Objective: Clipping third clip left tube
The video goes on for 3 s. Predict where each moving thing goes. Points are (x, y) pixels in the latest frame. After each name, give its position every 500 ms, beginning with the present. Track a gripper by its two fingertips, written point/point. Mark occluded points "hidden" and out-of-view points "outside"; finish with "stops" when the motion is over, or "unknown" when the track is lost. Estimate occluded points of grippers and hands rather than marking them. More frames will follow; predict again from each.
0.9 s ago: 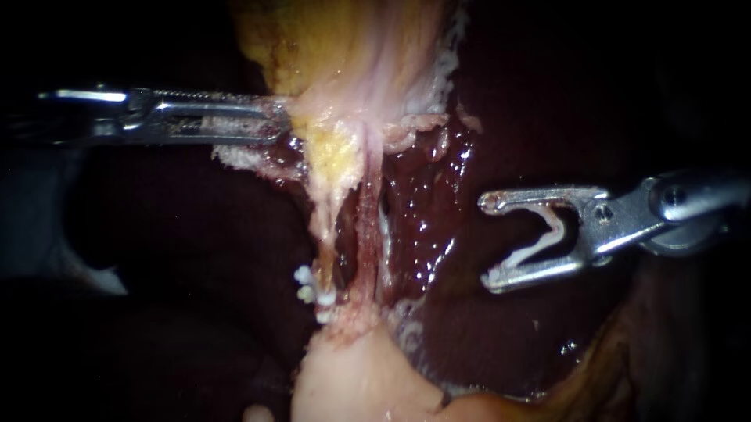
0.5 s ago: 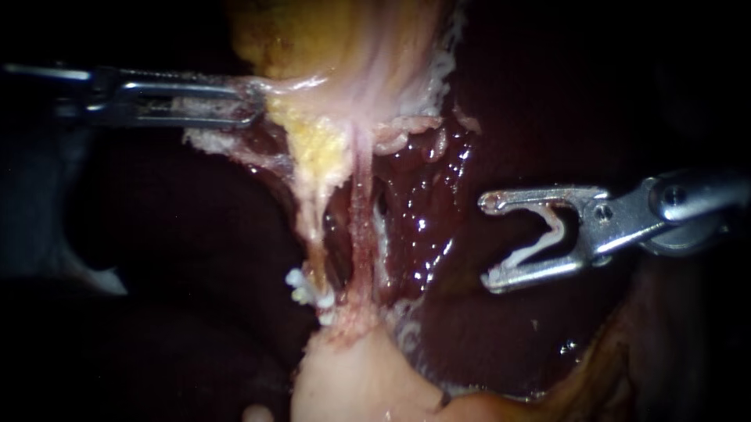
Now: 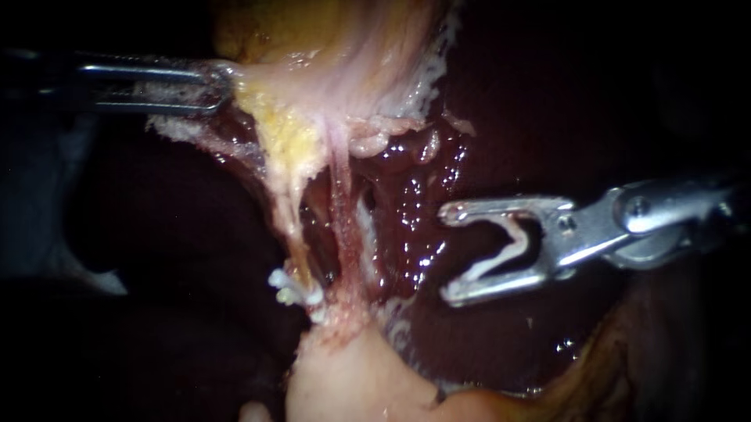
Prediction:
white surgical clip: (492, 247) (383, 259) (353, 250) (325, 240) (301, 227) (281, 217) (278, 220)
right gripper: (440, 213)/(444, 298) (337, 231)/(332, 306) (313, 224)/(305, 297) (287, 215)/(276, 286) (257, 203)/(244, 269) (233, 194)/(217, 254) (228, 204)/(213, 244)

